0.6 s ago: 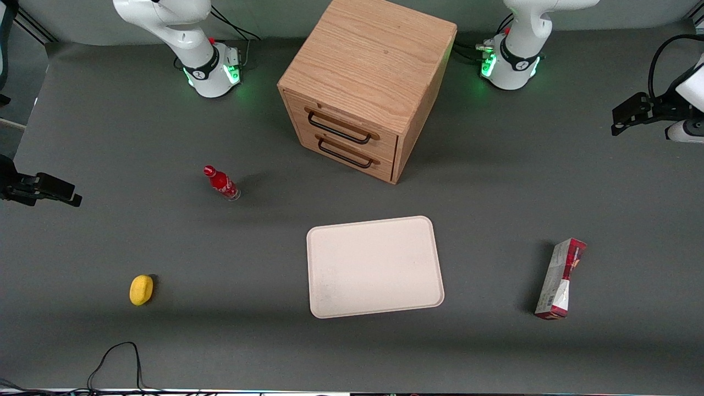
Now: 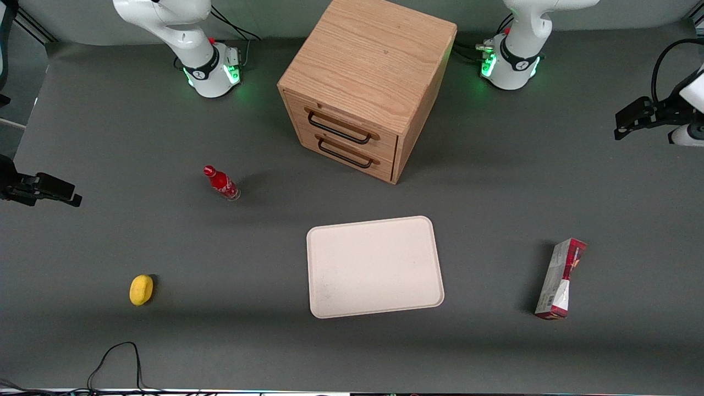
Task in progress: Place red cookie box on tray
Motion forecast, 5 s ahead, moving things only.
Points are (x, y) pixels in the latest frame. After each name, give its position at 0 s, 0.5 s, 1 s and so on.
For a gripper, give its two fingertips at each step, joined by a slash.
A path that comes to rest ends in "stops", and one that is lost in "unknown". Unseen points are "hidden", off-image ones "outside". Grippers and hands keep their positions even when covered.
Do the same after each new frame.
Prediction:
red and white cookie box: (561, 279) (561, 279) (561, 279) (562, 279) (565, 279) (568, 279) (526, 266) (480, 251) (446, 244) (436, 250) (425, 256)
right gripper: (616, 136)/(616, 117) (600, 197)/(622, 194) (585, 258)/(628, 272) (573, 291)/(622, 311) (566, 290)/(602, 305) (559, 289)/(583, 298) (518, 281)/(539, 286) (473, 273)/(493, 274) (440, 268)/(460, 267) (429, 270)/(448, 269) (418, 273)/(436, 272)

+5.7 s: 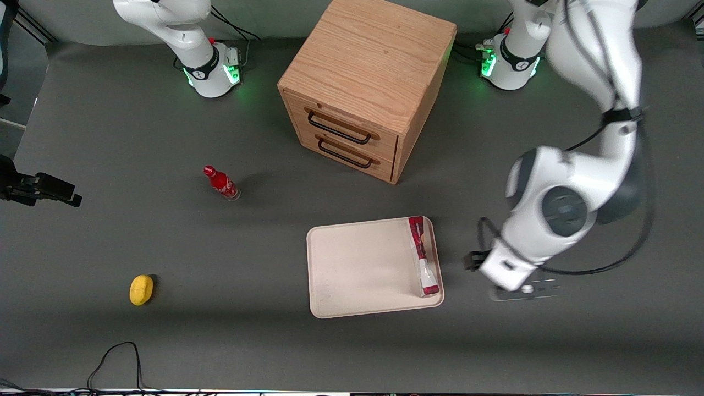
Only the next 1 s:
right gripper: (489, 290)/(541, 286) (591, 219)/(609, 206) (620, 162)/(622, 145)

